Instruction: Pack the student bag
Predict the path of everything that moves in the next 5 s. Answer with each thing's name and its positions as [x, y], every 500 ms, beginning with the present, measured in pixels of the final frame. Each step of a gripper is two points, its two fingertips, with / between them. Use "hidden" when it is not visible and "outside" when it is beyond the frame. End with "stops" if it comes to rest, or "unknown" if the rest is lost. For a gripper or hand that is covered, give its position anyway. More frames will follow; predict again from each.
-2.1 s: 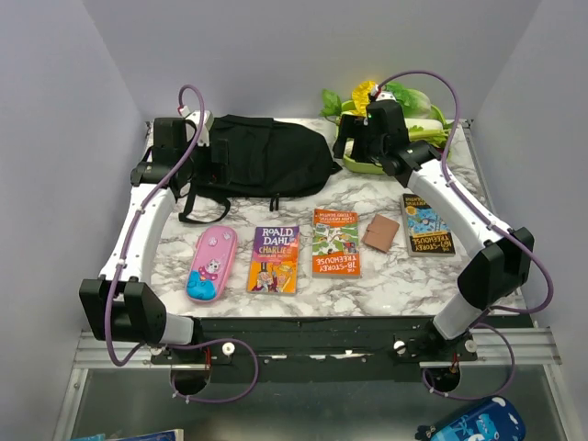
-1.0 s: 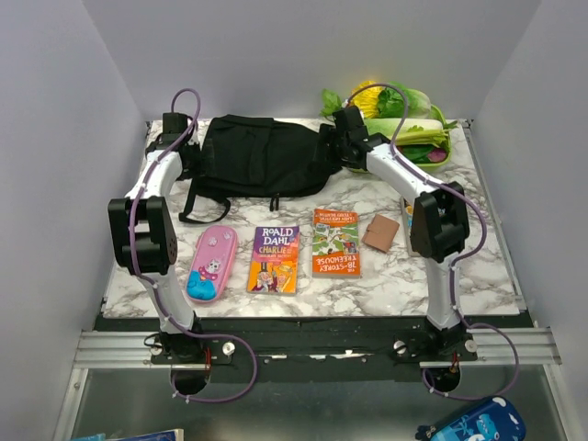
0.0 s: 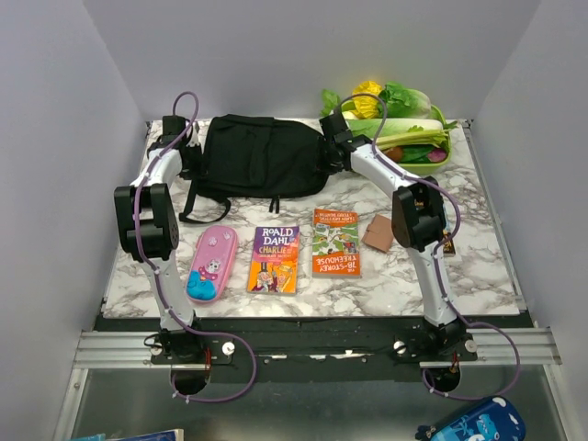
black backpack: [264, 157] [255, 166] [249, 181] [256, 196] [260, 202] [263, 205] [267, 210] stops
pink cartoon pencil case: [211, 264] [211, 264] [211, 267] [210, 274] stops
robot's left gripper: [201, 178]/[205, 177] [200, 175]/[201, 175] [192, 161]/[205, 160] [219, 165]/[244, 168] [219, 184]/[245, 186] [185, 196]/[213, 196] [206, 180]/[230, 184] [246, 165]/[271, 167] [261, 179]/[283, 175] [268, 180]/[284, 178] [267, 181]/[277, 180]
robot's right gripper: [315, 172]/[317, 172] [300, 162]/[300, 162] [296, 202]/[296, 202] [300, 247]/[315, 241] [303, 155]/[322, 150] [303, 182]/[317, 178] [315, 197]/[325, 195] [312, 181]/[323, 179] [316, 185]/[325, 184] [317, 188]/[324, 187] [317, 191]/[324, 190]

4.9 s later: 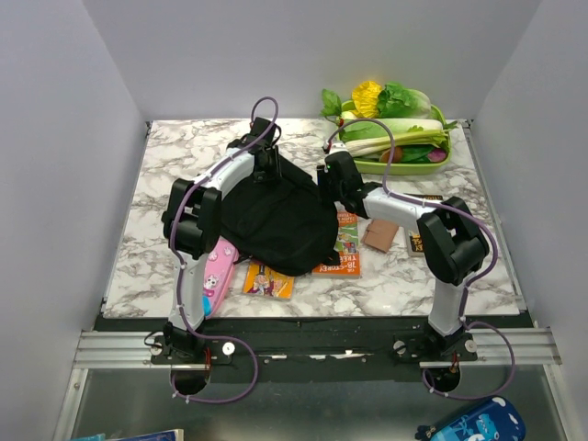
robot's left gripper: [268, 182]/[278, 180] [269, 180]/[279, 179] [276, 181]/[276, 181] [269, 180]/[269, 180] [260, 181]/[270, 180] [271, 197]/[275, 198] [286, 204]/[290, 205] [267, 183]/[288, 177] [275, 194]/[292, 188] [280, 190]/[294, 186] [282, 190]/[291, 189]
robot's right gripper: [317, 191]/[324, 190] [317, 191]/[324, 190] [318, 191]/[323, 191] [321, 190]/[323, 190] [321, 188]/[327, 187] [318, 180]/[332, 179] [305, 184]/[319, 185] [313, 203]/[324, 204] stops

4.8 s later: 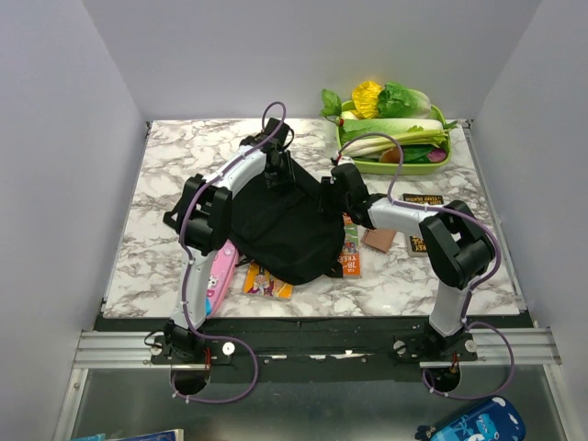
robot's left gripper: [283, 190]/[293, 188] [285, 191]/[286, 191] [281, 189]/[281, 189] [270, 192]/[270, 192] [262, 190]/[262, 190] [273, 196]/[290, 195] [273, 208]/[289, 207] [229, 158]/[254, 153] [201, 187]/[226, 182] [195, 190]/[220, 187] [201, 197]/[219, 195]
robot's right gripper: [315, 204]/[323, 204] [316, 204]/[323, 204] [318, 205]/[322, 205] [321, 204]/[324, 204] [324, 204]/[324, 204] [321, 203]/[329, 203] [318, 195]/[327, 195] [291, 173]/[300, 171] [277, 197]/[286, 193] [280, 191]/[289, 188] [283, 194]/[284, 193]

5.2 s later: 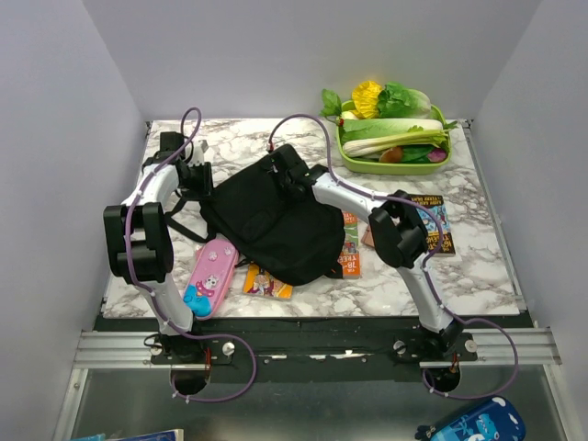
black backpack: [277, 219] [277, 219] [277, 219] [277, 219] [277, 219] [277, 219] [280, 219] [284, 220] [284, 221] [285, 226] [287, 228]
robot's left gripper: [206, 199]/[216, 198] [214, 207]/[217, 206] [216, 208]/[218, 207] [216, 208]/[220, 207] [216, 208]/[220, 207] [216, 208]/[221, 207] [220, 208]/[222, 208] [224, 209]/[224, 209] [225, 208]/[225, 208] [229, 207]/[229, 207] [232, 206]/[232, 206]
robot's right gripper: [281, 195]/[281, 195] [268, 200]/[268, 200] [264, 196]/[272, 193] [275, 200]/[288, 193] [277, 199]/[281, 196] [283, 194]/[283, 194] [284, 190]/[284, 190] [273, 193]/[273, 193] [253, 203]/[253, 203] [241, 218]/[241, 218] [233, 234]/[244, 226]

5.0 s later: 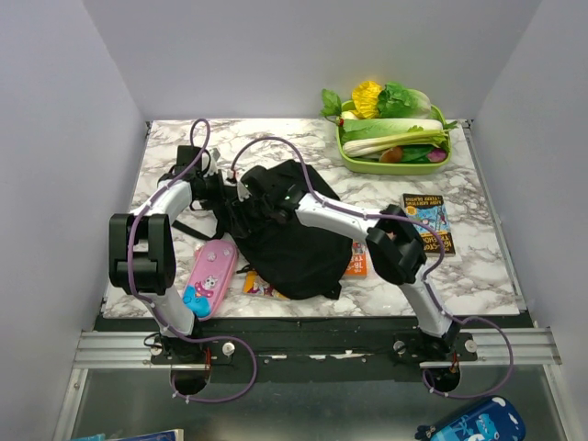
robot's left gripper: [232, 205]/[232, 205] [216, 195]/[232, 193] [262, 186]/[277, 189] [265, 207]/[278, 213] [269, 213]/[284, 223] [271, 214]/[282, 222] [277, 218]/[277, 218] [273, 210]/[273, 210] [273, 205]/[275, 206] [280, 216]/[292, 226] [273, 211]/[289, 224]
robot's right gripper: [234, 233]/[247, 225] [277, 209]/[289, 205] [297, 226]/[302, 225] [297, 232]/[305, 230] [300, 231]/[309, 230] [300, 225]/[309, 224] [298, 218]/[305, 218] [304, 223]/[308, 224] [304, 224]/[307, 224] [305, 224]/[307, 224] [312, 228]/[316, 227]

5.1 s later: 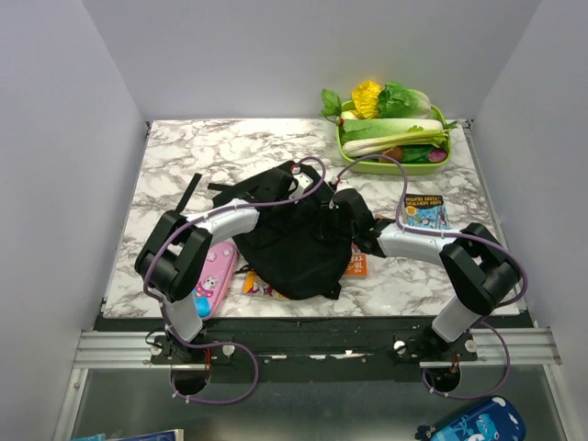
robot's left gripper: [274, 211]/[288, 222] [282, 216]/[282, 216] [270, 190]/[270, 190] [263, 212]/[272, 219] [270, 216]/[284, 230] [272, 209]/[283, 221] [273, 211]/[273, 211] [271, 200]/[271, 200] stops
robot's right gripper: [312, 229]/[317, 229] [315, 232]/[316, 232] [316, 232]/[317, 232] [313, 232]/[318, 231] [312, 232]/[318, 232] [313, 232]/[317, 232] [314, 232]/[317, 232] [316, 228]/[339, 227] [377, 231]/[403, 243] [381, 229]/[405, 243] [376, 228]/[391, 239]

